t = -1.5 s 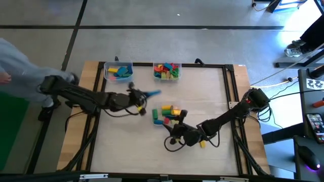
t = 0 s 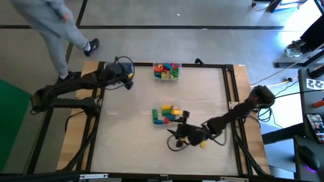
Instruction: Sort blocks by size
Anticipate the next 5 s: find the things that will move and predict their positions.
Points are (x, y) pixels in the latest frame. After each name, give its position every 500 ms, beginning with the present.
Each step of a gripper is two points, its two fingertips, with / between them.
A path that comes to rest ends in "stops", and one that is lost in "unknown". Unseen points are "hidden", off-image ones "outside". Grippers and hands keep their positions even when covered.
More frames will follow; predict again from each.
yellow rectangular block: (202, 143) hidden hidden hidden (191, 139) (177, 129) (168, 123) (164, 123) (163, 122) (159, 119) (143, 94)
robot's left gripper: (127, 72)/(131, 75) (135, 86)/(138, 90) (136, 90)/(138, 94) (136, 90)/(138, 94) (140, 90)/(141, 94) (150, 105)/(149, 110) (158, 116)/(157, 122) (162, 118)/(159, 127) (162, 119)/(160, 127) (161, 121)/(160, 125) (143, 92)/(144, 95)
robot's right gripper: (166, 129)/(168, 121) (191, 139)/(195, 133) (199, 142)/(204, 138) (201, 141)/(204, 138) (192, 141)/(193, 138) (178, 131)/(179, 127) (167, 124)/(168, 121) (165, 124)/(165, 121) (162, 124)/(163, 120) (161, 124)/(162, 119) (165, 131)/(167, 121)

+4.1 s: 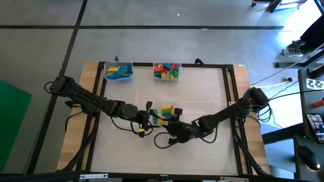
yellow rectangular block: (163, 122) (159, 118) (138, 86) hidden hidden (121, 73) stops
robot's left gripper: (162, 119)/(160, 126) (160, 120)/(160, 124) (138, 84)/(139, 87) (121, 67)/(124, 69) (122, 68)/(126, 72) (133, 80)/(133, 82) (135, 86)/(135, 87) (134, 91)/(134, 91) (133, 89)/(133, 89) (131, 95)/(131, 95) (129, 97)/(129, 97)
robot's right gripper: (162, 123)/(163, 120) (161, 125)/(162, 118) (165, 131)/(168, 121) (166, 129)/(168, 119) (167, 127)/(170, 118) (177, 104)/(177, 102) (191, 93)/(191, 92) (198, 100)/(198, 100) (201, 101)/(201, 100) stops

